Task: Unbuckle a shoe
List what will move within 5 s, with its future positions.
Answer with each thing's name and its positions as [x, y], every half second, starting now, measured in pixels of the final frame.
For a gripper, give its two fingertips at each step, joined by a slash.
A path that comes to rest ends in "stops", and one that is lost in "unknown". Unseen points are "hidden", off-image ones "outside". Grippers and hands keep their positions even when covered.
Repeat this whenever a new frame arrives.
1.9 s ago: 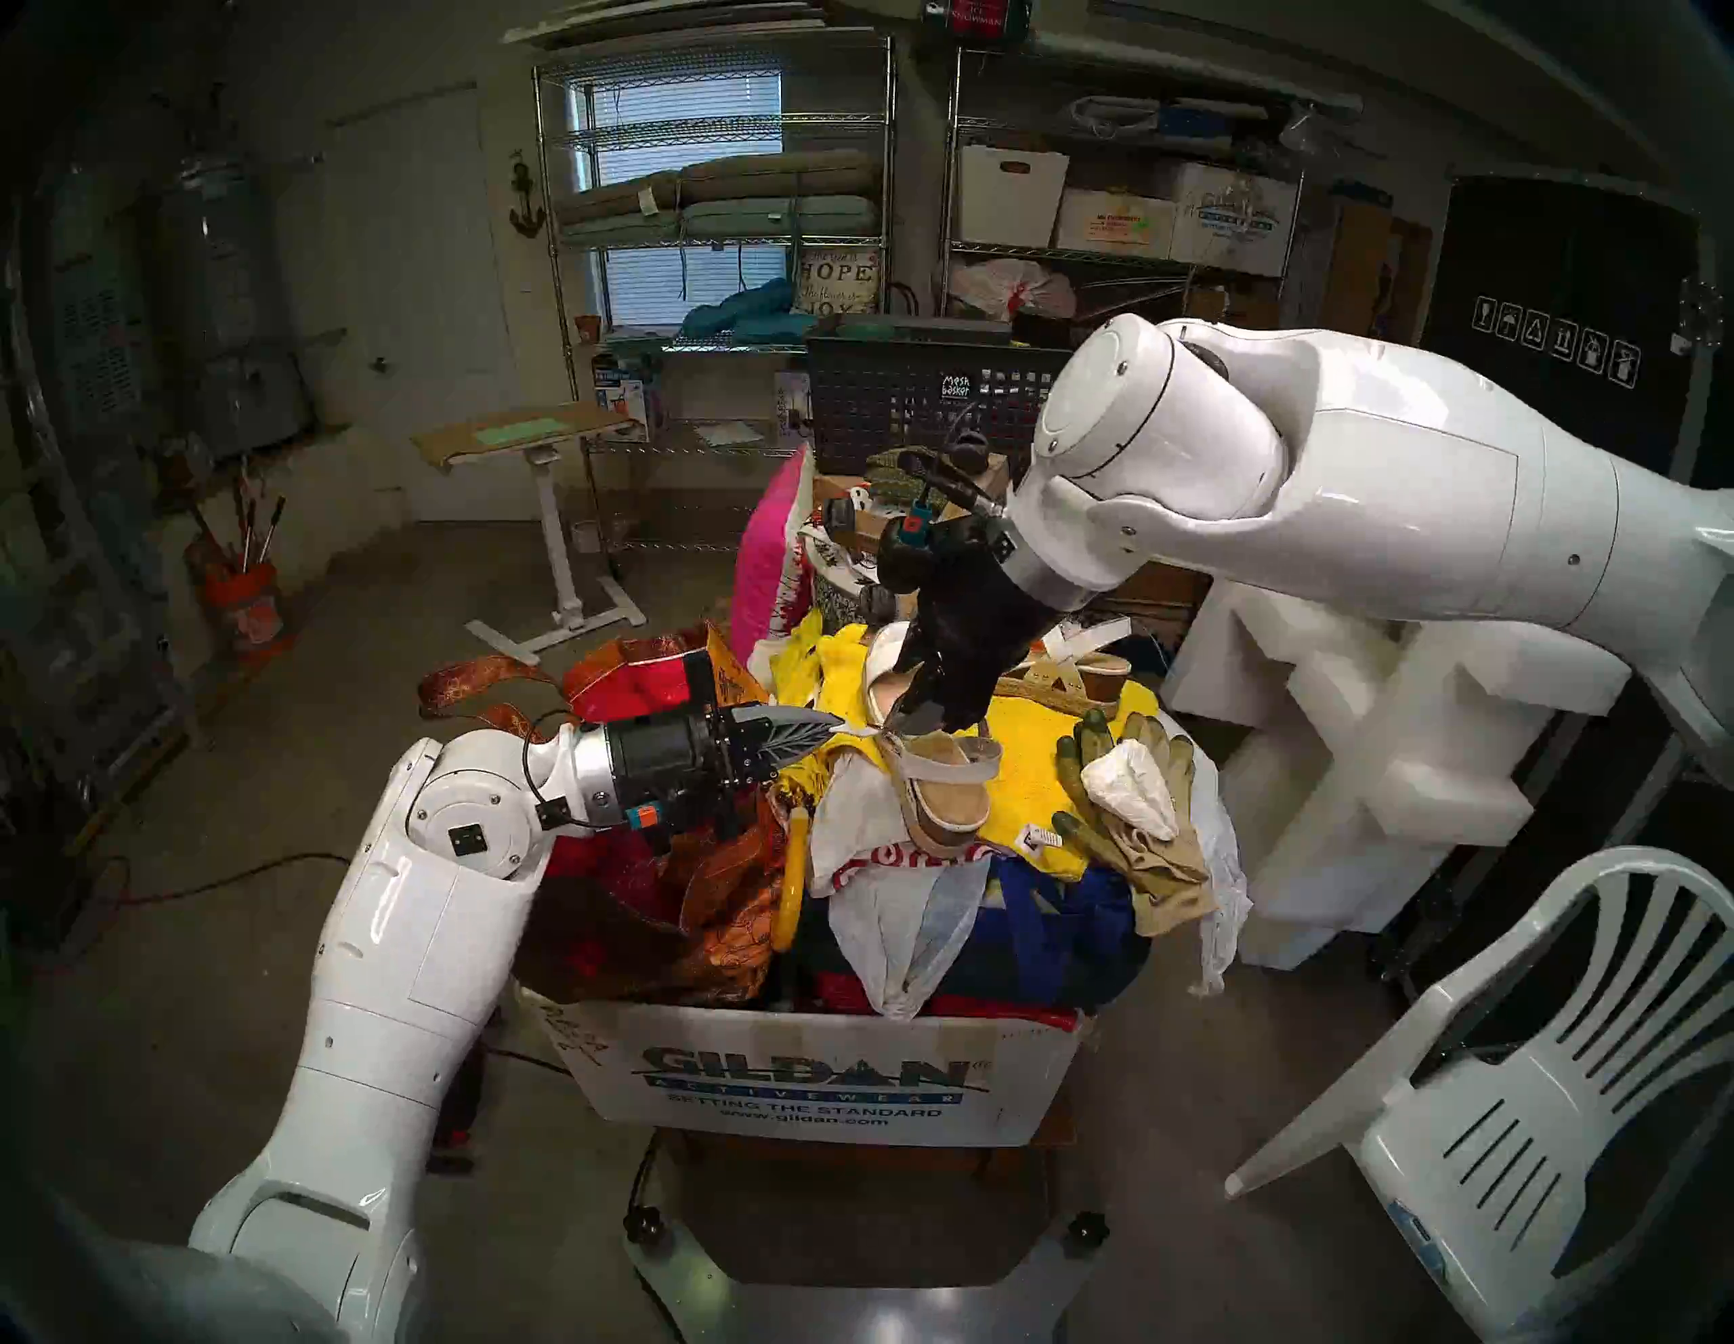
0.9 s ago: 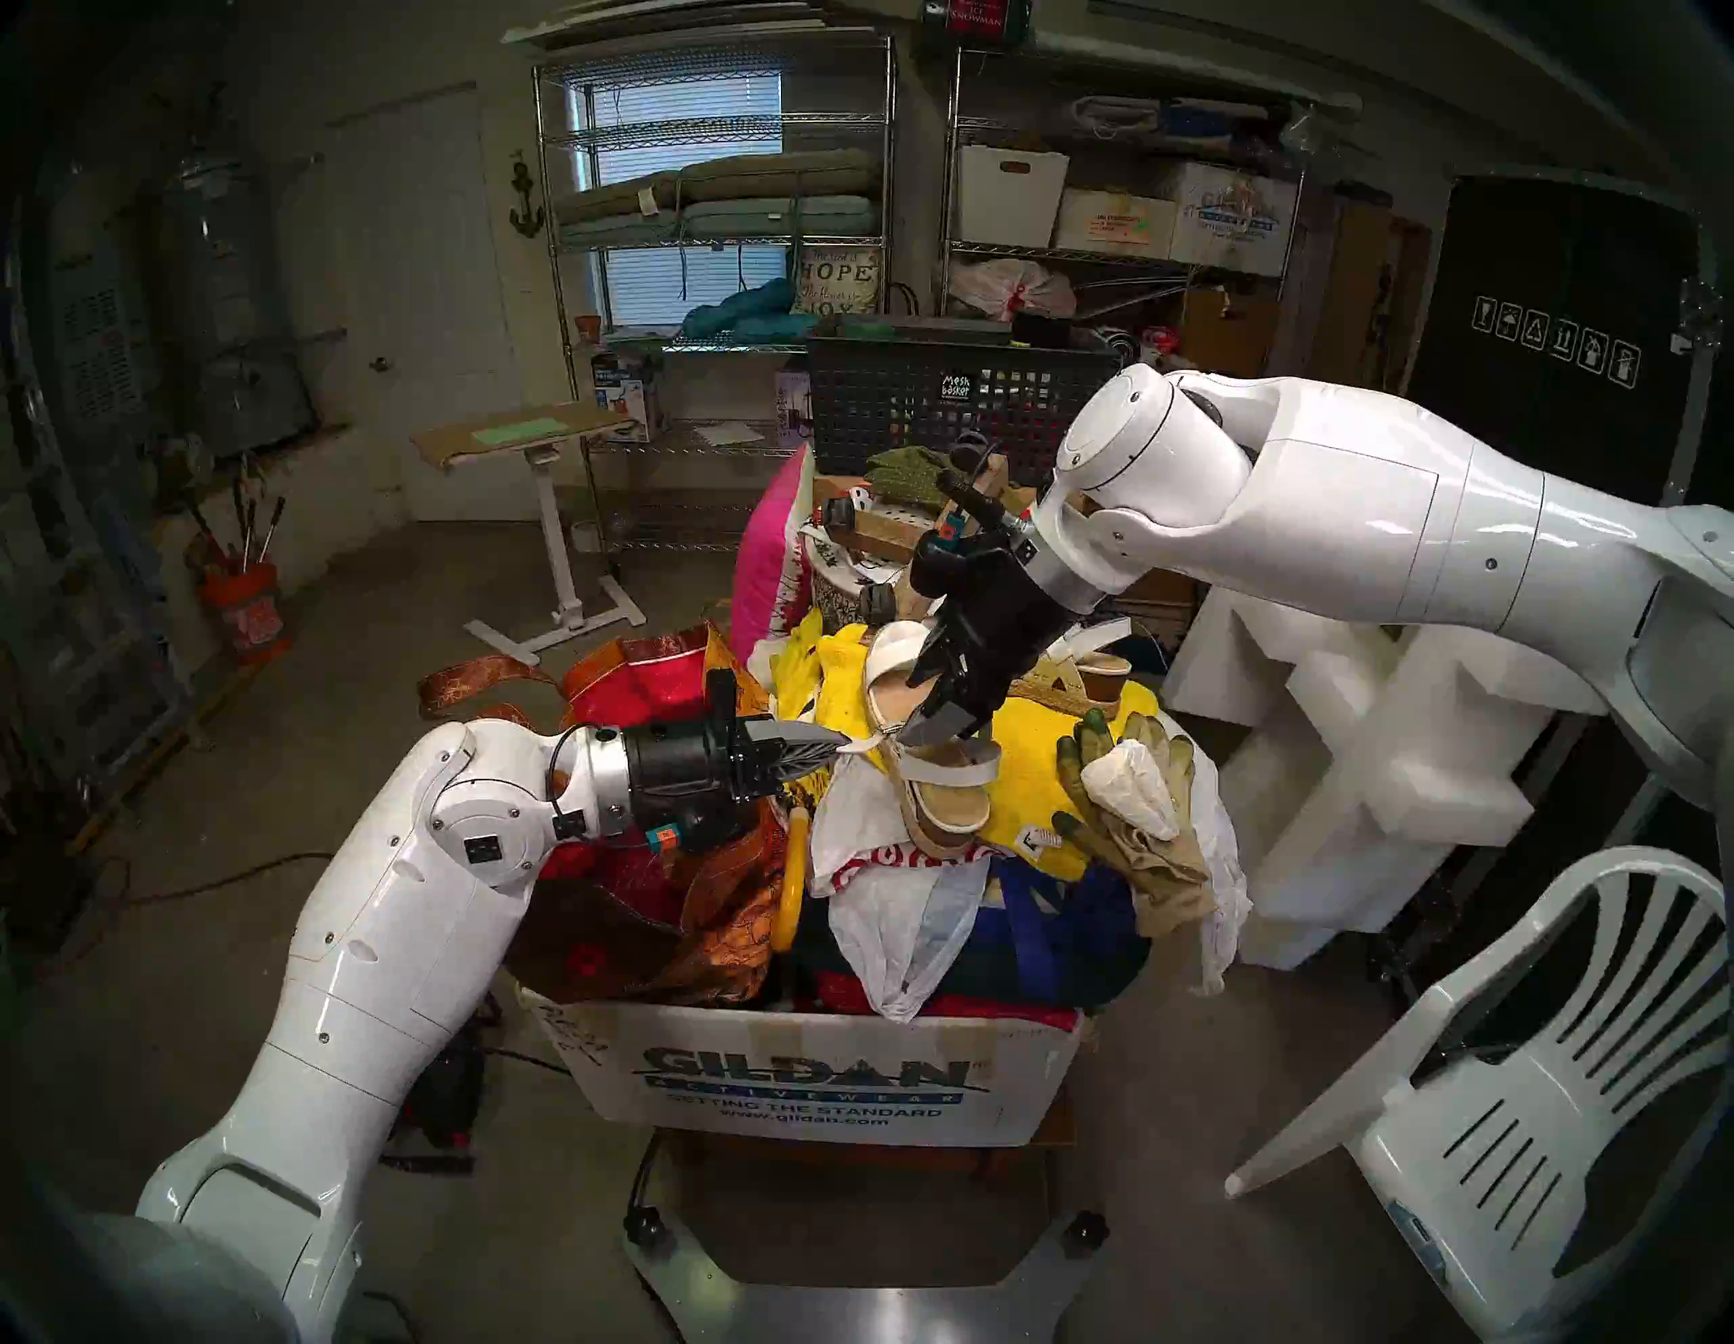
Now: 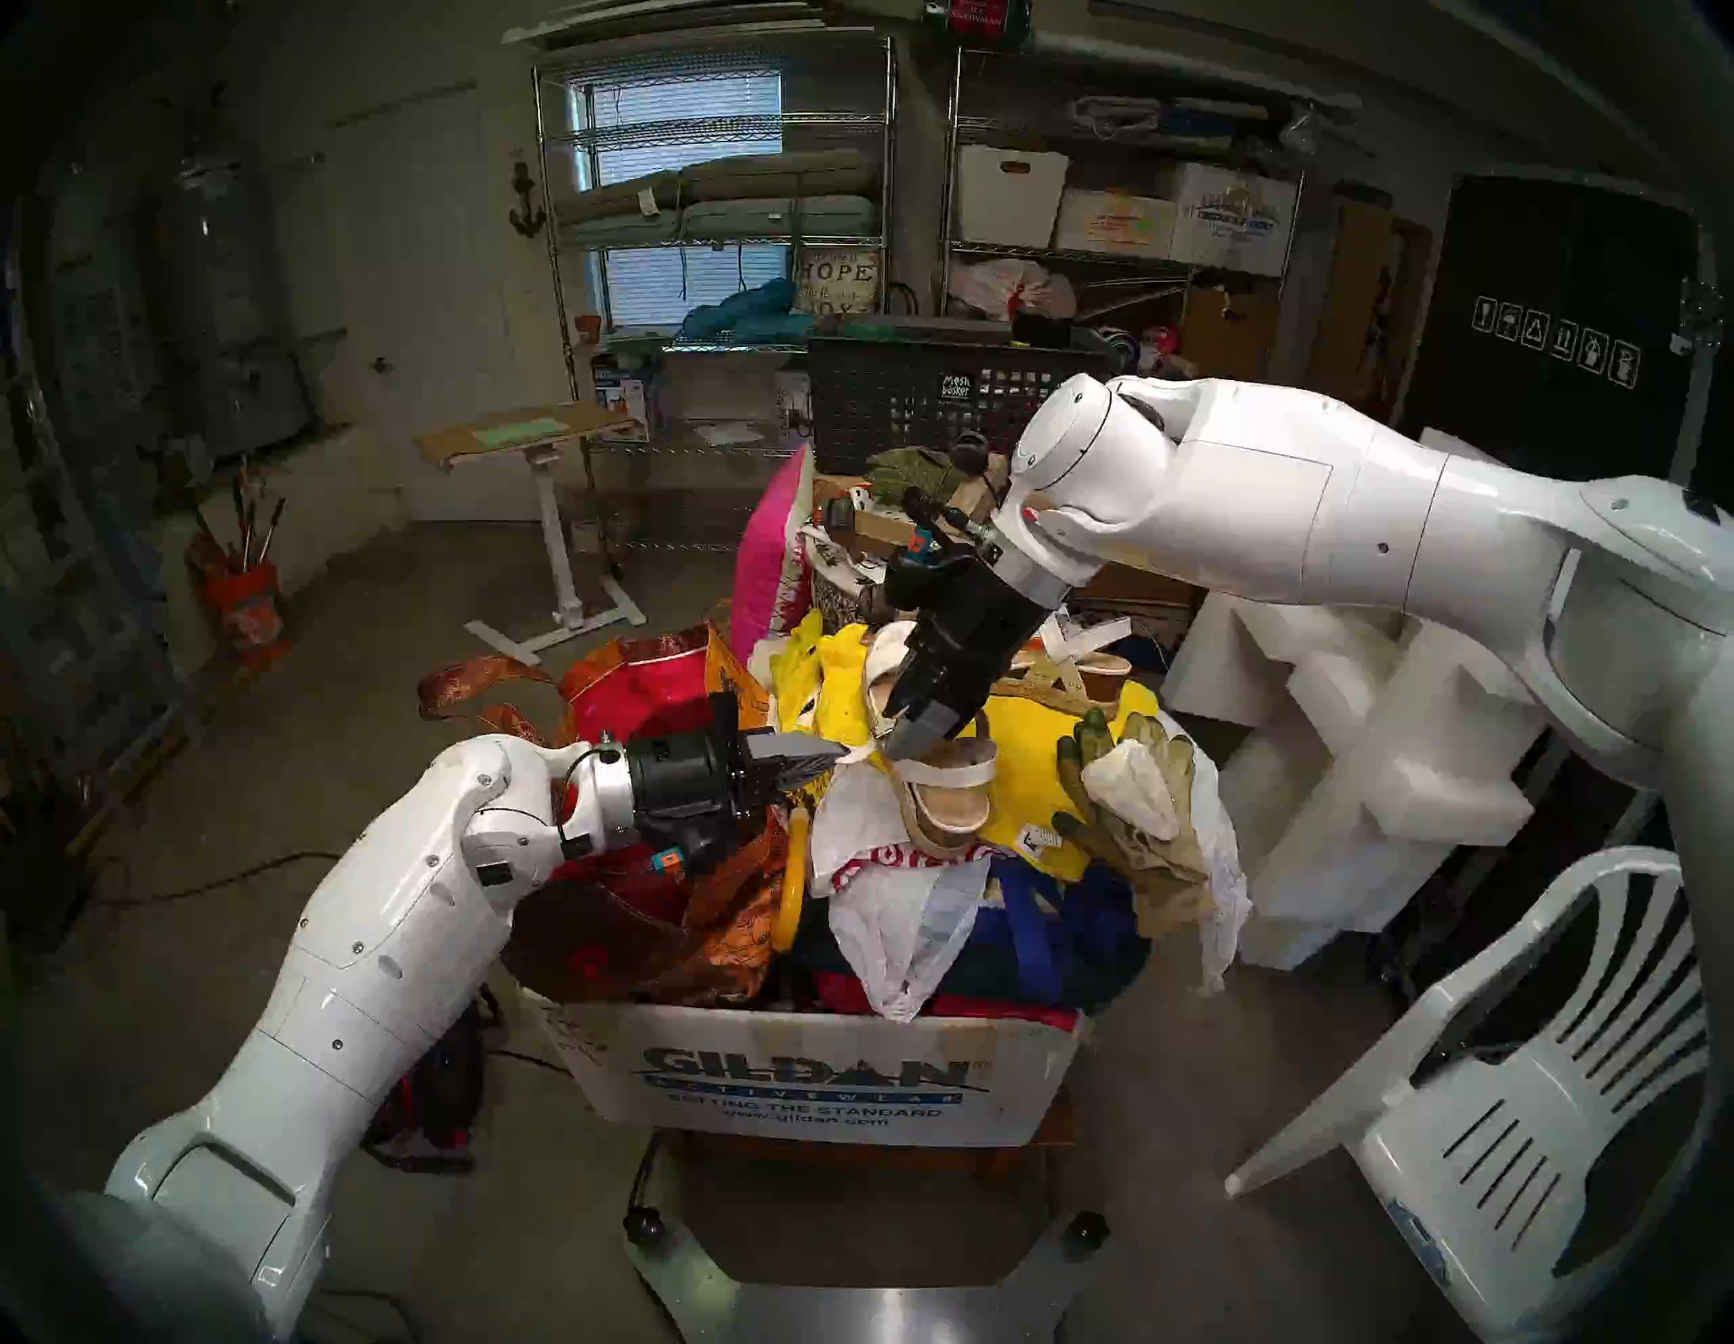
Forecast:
robot's left gripper: [845, 750]/[845, 752] [848, 764]/[847, 766] [854, 765]/[853, 767] [862, 776]/[861, 778] [864, 780]/[864, 781] [858, 782]/[858, 784] [853, 770]/[852, 771] stops
robot's right gripper: [887, 714]/[888, 757] [880, 722]/[885, 761] [866, 728]/[874, 763] [863, 744]/[869, 766] [861, 742]/[873, 783] [870, 746]/[881, 784] [871, 744]/[878, 771] [864, 736]/[877, 783] [869, 736]/[877, 771] [878, 707]/[884, 745] [875, 716]/[881, 756]

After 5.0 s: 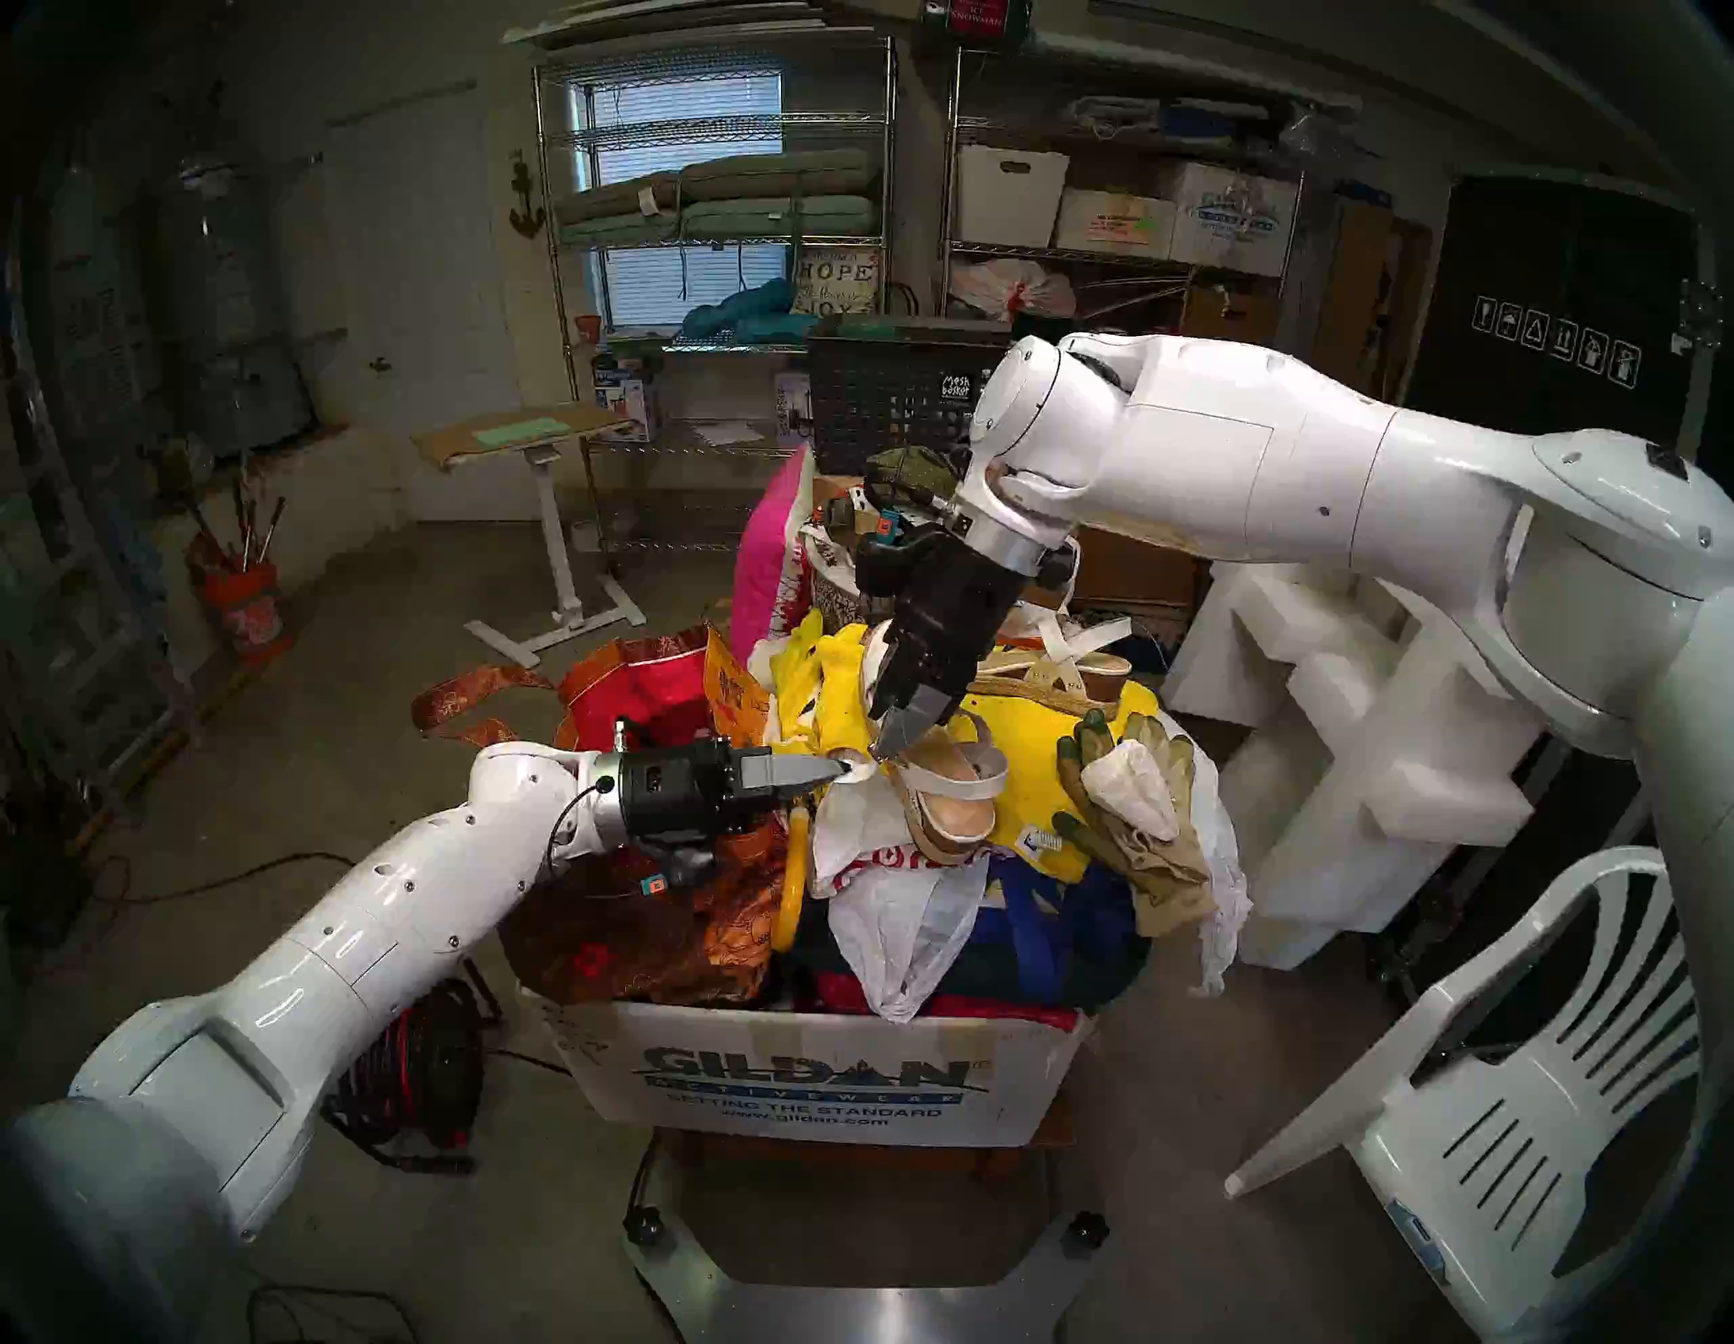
robot's left gripper: [846, 768]/[846, 769] [847, 761]/[847, 762] [847, 748]/[847, 749] [847, 747]/[847, 748] [849, 728]/[849, 729] stops
robot's right gripper: [875, 716]/[881, 756] [878, 724]/[885, 764] [891, 724]/[895, 763] [890, 717]/[895, 755] [878, 713]/[882, 753] [875, 682]/[877, 726] [893, 701]/[898, 752] [896, 745]/[901, 797] [901, 740]/[907, 792] [900, 722]/[906, 776] [910, 718]/[915, 769]

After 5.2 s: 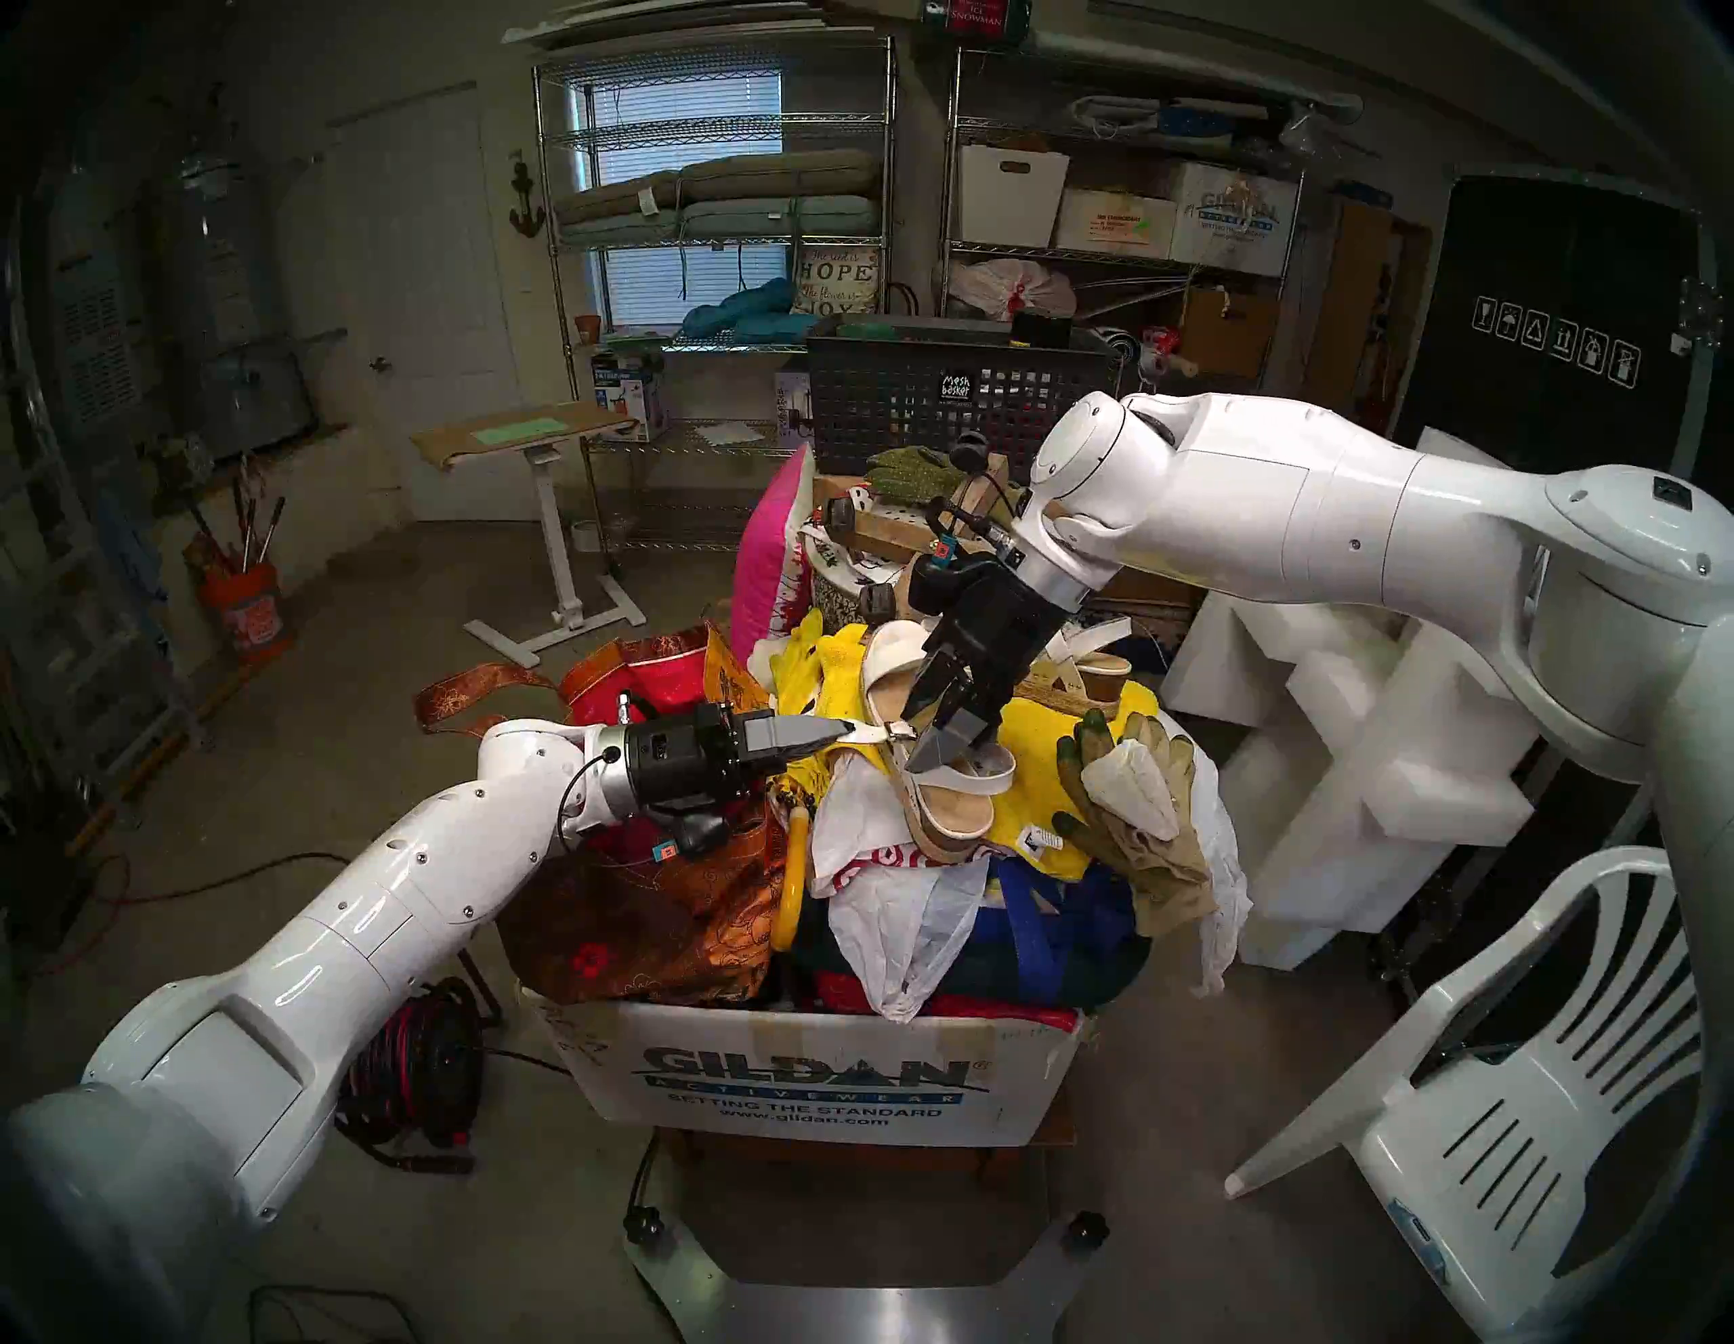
robot's left gripper: [850, 727]/[850, 728] [852, 724]/[852, 725] [854, 727]/[854, 728] [856, 727]/[856, 728] [858, 730]/[858, 731] [865, 744]/[865, 745] [881, 730]/[881, 731] [892, 720]/[892, 722] [864, 736]/[863, 743] [872, 744]/[871, 757] [876, 721]/[877, 751]

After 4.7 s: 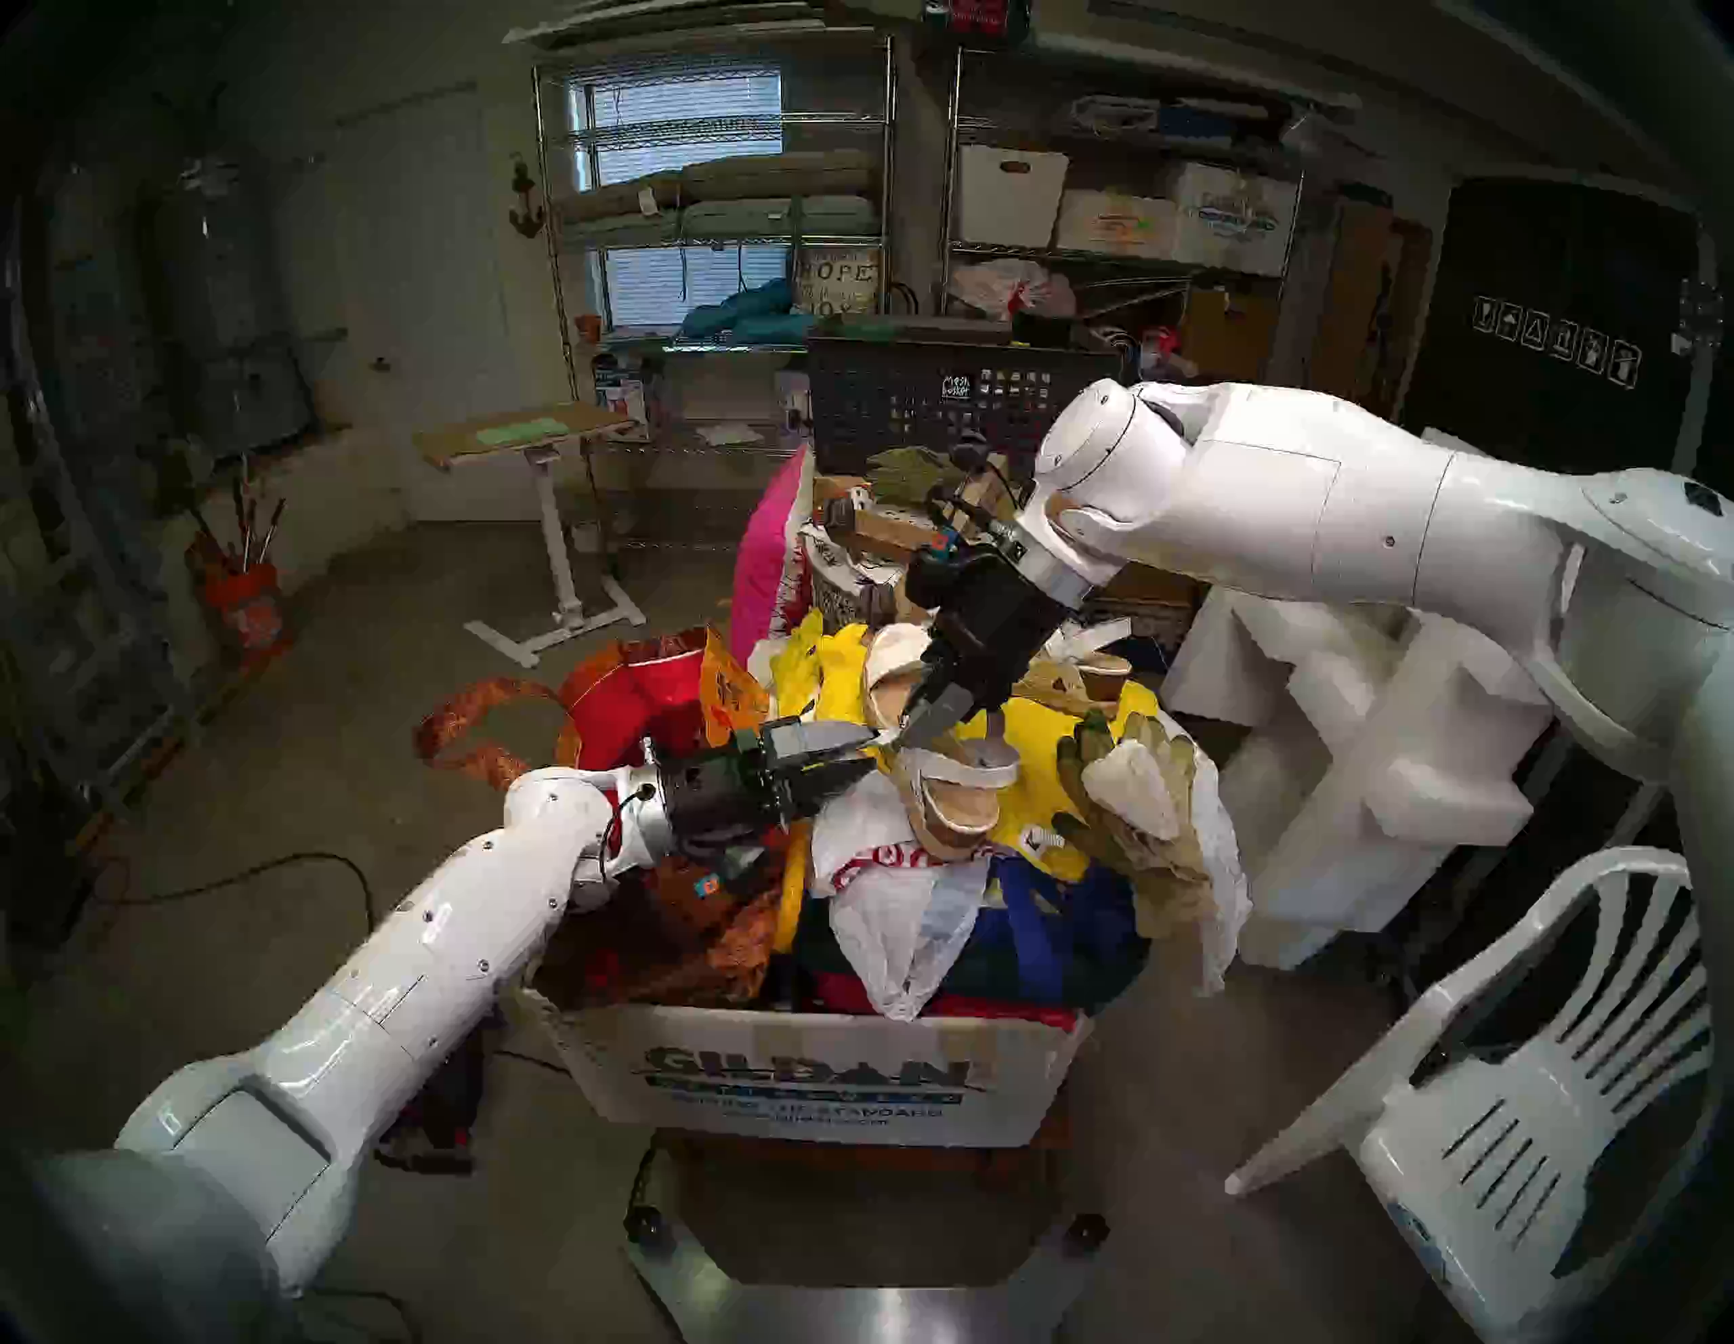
robot's left gripper: [877, 738]/[877, 753] [878, 714]/[879, 741] [884, 721]/[884, 723] [887, 727]/[887, 729] [891, 739]/[891, 741] [906, 741]/[905, 743] [912, 727]/[912, 729] [910, 709]/[910, 711] stops
robot's right gripper: [902, 728]/[903, 745] [899, 724]/[900, 741] [897, 723]/[899, 740] [896, 727]/[898, 744] [901, 737]/[902, 754] [907, 734]/[909, 753] [909, 729]/[911, 748] [902, 721]/[904, 740] [896, 728]/[898, 748] [900, 723]/[902, 759] [914, 686]/[913, 733]

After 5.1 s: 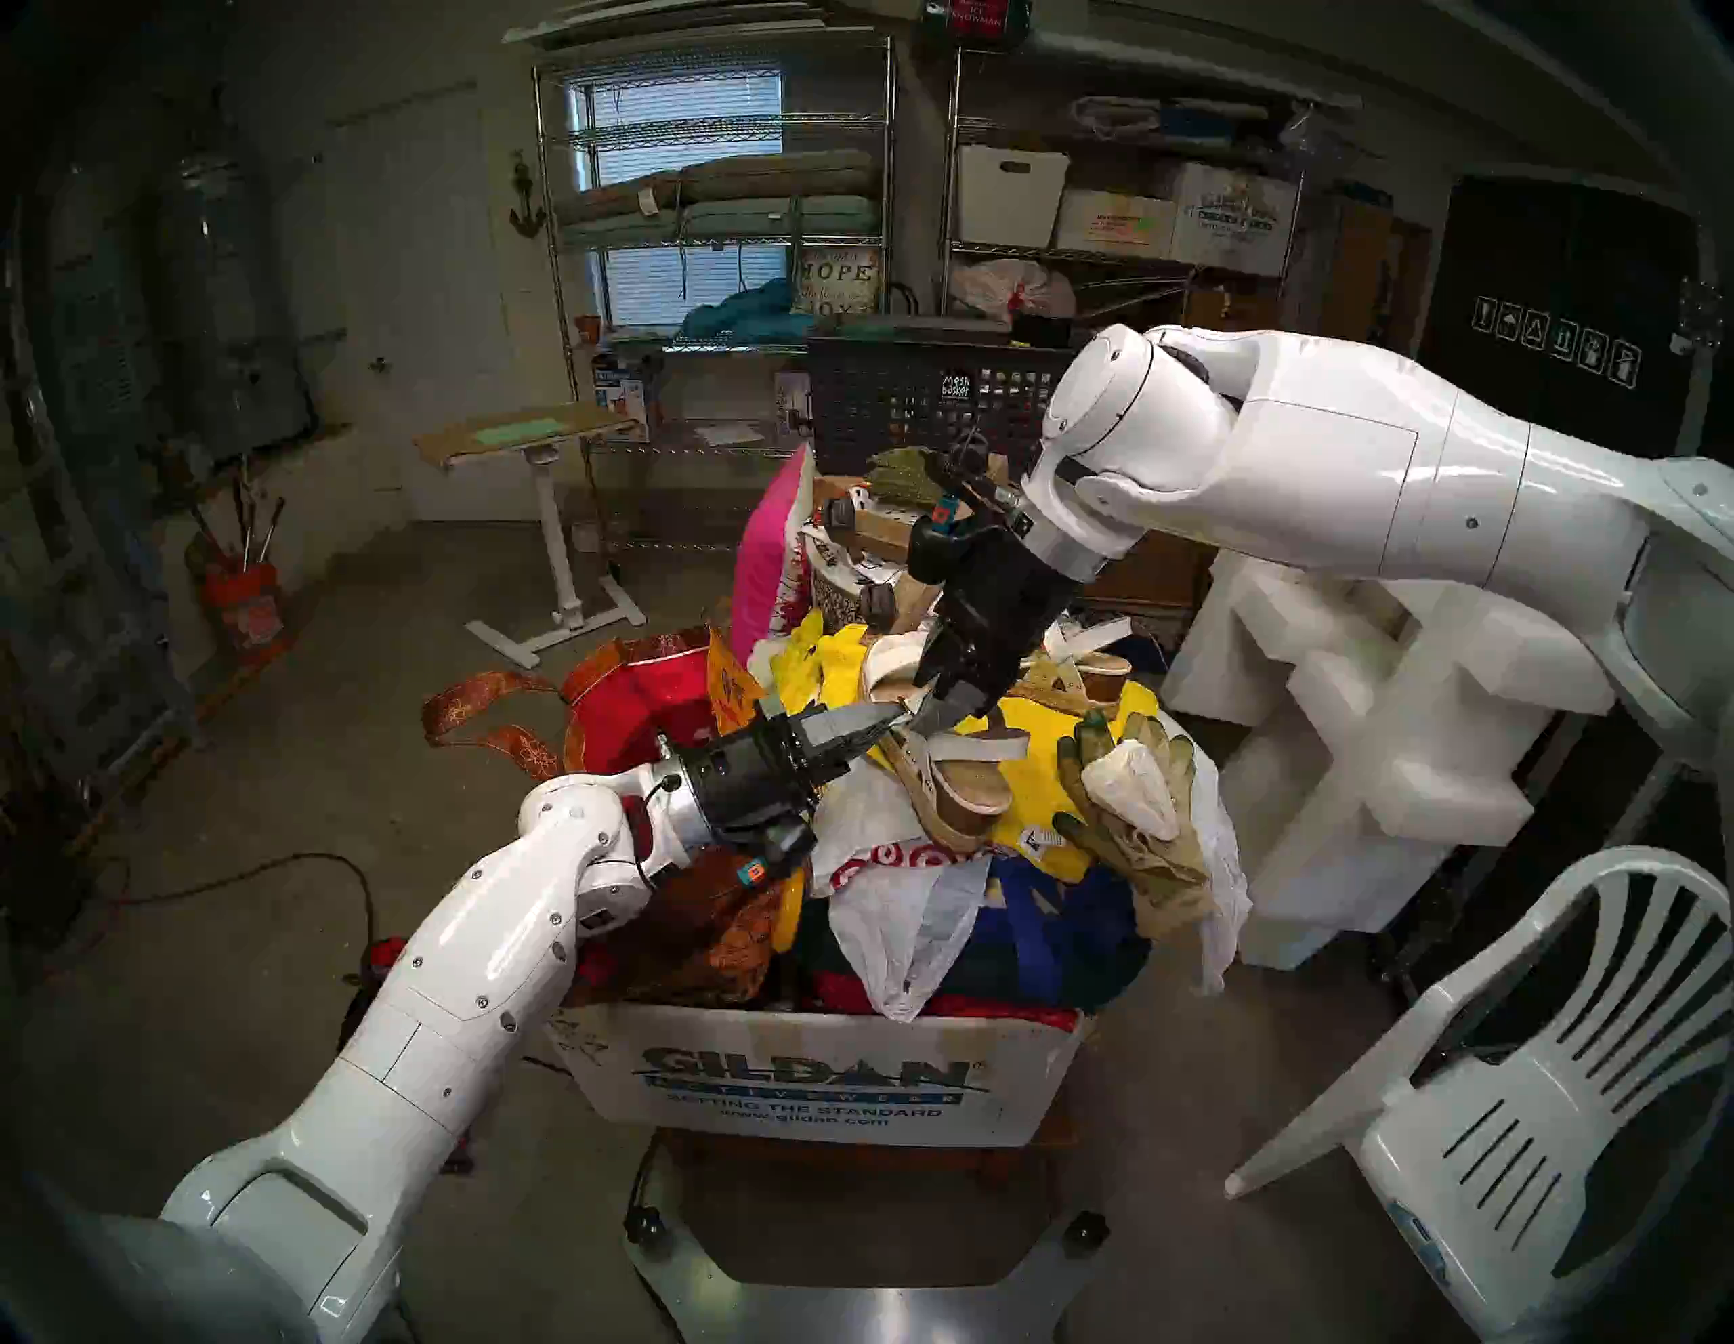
robot's left gripper: [904, 707]/[904, 709] [903, 706]/[903, 707] [901, 710]/[901, 712] [900, 719]/[900, 721] [901, 715]/[901, 716] [901, 715]/[901, 716] [902, 717]/[902, 719] [903, 715]/[903, 720] [876, 705]/[876, 721] [869, 666]/[870, 685] [895, 685]/[894, 707]
robot's right gripper: [917, 683]/[917, 731] [929, 678]/[928, 722] [919, 679]/[919, 714] [911, 694]/[912, 727] [912, 690]/[912, 737] [916, 697]/[917, 739] [915, 707]/[916, 728] stops

